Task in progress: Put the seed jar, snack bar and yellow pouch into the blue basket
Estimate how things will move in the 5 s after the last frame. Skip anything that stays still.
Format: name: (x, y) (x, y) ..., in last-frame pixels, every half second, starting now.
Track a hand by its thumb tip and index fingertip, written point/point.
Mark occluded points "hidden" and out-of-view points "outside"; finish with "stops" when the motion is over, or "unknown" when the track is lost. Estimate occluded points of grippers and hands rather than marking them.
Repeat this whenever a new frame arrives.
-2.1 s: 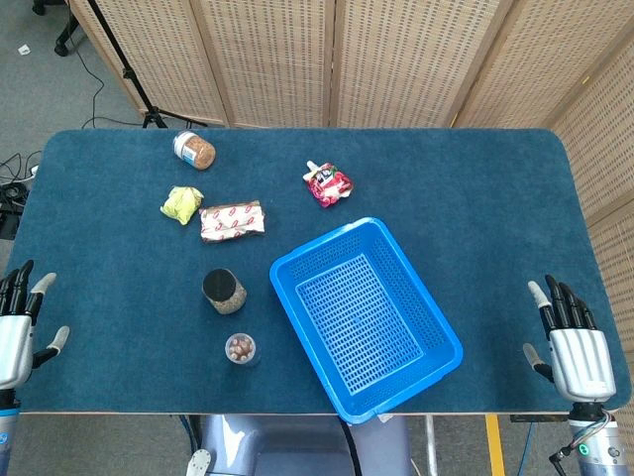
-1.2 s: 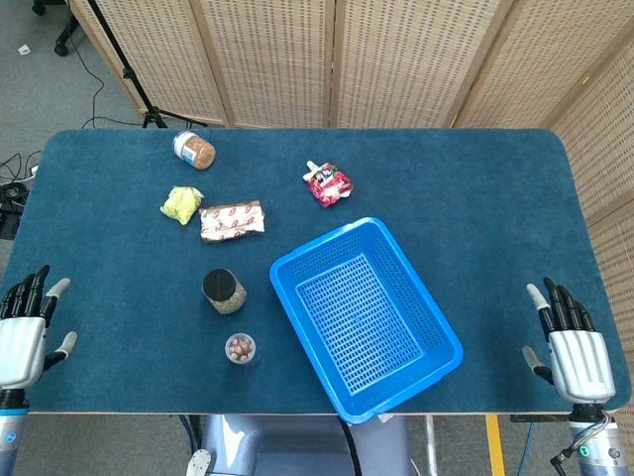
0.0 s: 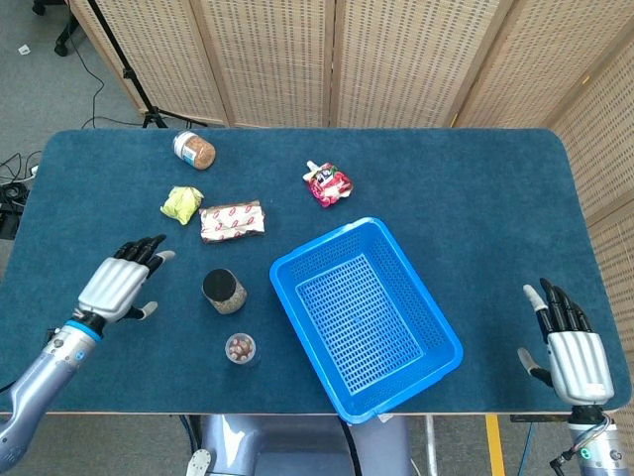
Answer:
seed jar with black lid: (224, 291) (224, 291) (224, 291) (225, 291) (222, 281) (225, 256) (282, 232) (358, 272) (345, 272) (335, 289) (339, 297)
left robot hand: (155, 304)/(173, 253) (188, 302)/(209, 250) (202, 303)/(222, 254) (209, 308)/(233, 263) (207, 298)/(228, 255) (210, 275)/(231, 233) (267, 252)/(291, 205) (341, 289)/(373, 247) (334, 290)/(365, 250) (314, 296)/(348, 252) (279, 277)/(314, 222)
right robot hand: (520, 350)/(526, 287) (525, 347)/(534, 284) (525, 347)/(533, 284) (524, 347)/(533, 284) (523, 347)/(532, 284) (523, 348)/(531, 284) (518, 351)/(525, 288) (529, 348)/(540, 285) (526, 347)/(536, 284) (524, 347)/(532, 284) (519, 349)/(527, 287)

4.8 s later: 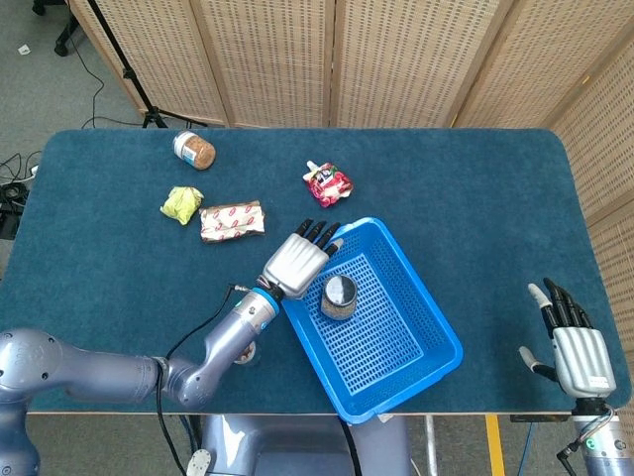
silver and red snack bar: (232, 221) (232, 221) (232, 221) (232, 221) (232, 219) (240, 211) (271, 218) (342, 259) (384, 314) (385, 343) (378, 345)
left robot hand: (307, 292)/(342, 241) (242, 258)/(274, 198) (205, 239)/(228, 181) (220, 241)/(237, 194) (232, 240)/(249, 204) (236, 234)/(254, 195) (260, 242)/(282, 199) (321, 281)/(352, 237) (363, 326)/(396, 290) (360, 338)/(401, 298) (318, 299)/(356, 250)
right robot hand: (522, 348)/(530, 286) (515, 351)/(521, 288) (513, 353)/(516, 292) (515, 353)/(518, 292) (513, 354)/(515, 293) (511, 355)/(513, 293) (509, 355)/(512, 294) (511, 354)/(517, 292) (517, 352)/(526, 289) stops

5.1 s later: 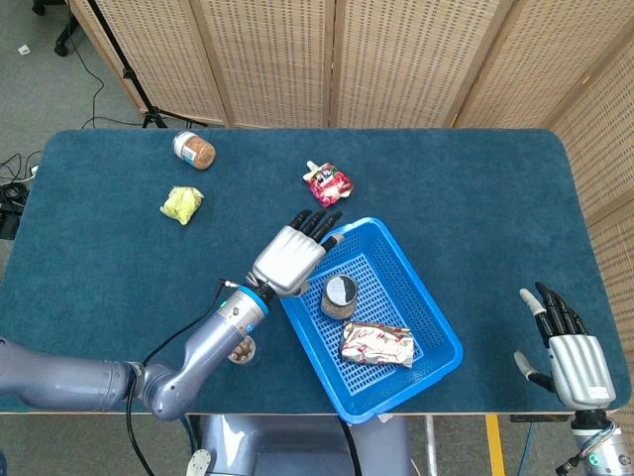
yellow pouch: (182, 204) (182, 204) (182, 204) (182, 204) (182, 204) (190, 212) (188, 206) (210, 197) (274, 218) (324, 256) (328, 279)
left robot hand: (306, 287)/(342, 237) (224, 236)/(249, 182) (179, 229)/(199, 175) (167, 224)/(183, 177) (169, 224)/(181, 185) (184, 230)/(197, 196) (181, 224)/(195, 188) (197, 217)/(216, 179) (255, 237)/(278, 200) (299, 275)/(328, 239) (304, 291)/(339, 247)
right robot hand: (516, 353)/(522, 291) (510, 356)/(512, 294) (506, 357)/(507, 296) (505, 358)/(504, 297) (502, 357)/(501, 297) (505, 357)/(503, 297) (501, 357)/(500, 297) (500, 361)/(498, 299) (502, 361)/(502, 299) (505, 360)/(507, 298) (505, 360)/(507, 297)

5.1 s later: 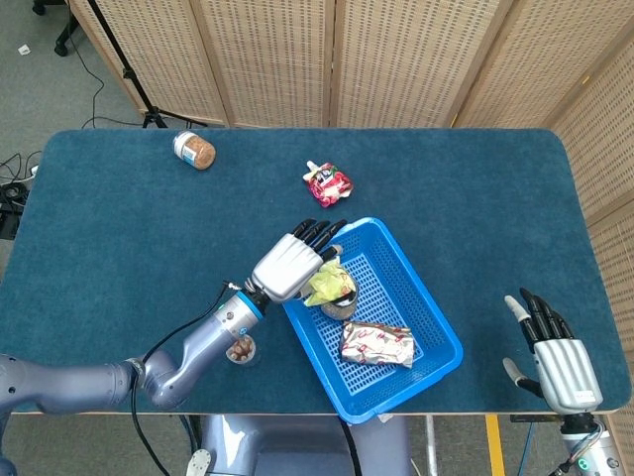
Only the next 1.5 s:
yellow pouch: (328, 283) (315, 282) (305, 287) (305, 287)
left robot hand: (304, 294)/(340, 248) (286, 279)/(320, 227) (225, 264)/(251, 205) (153, 283)/(164, 215)

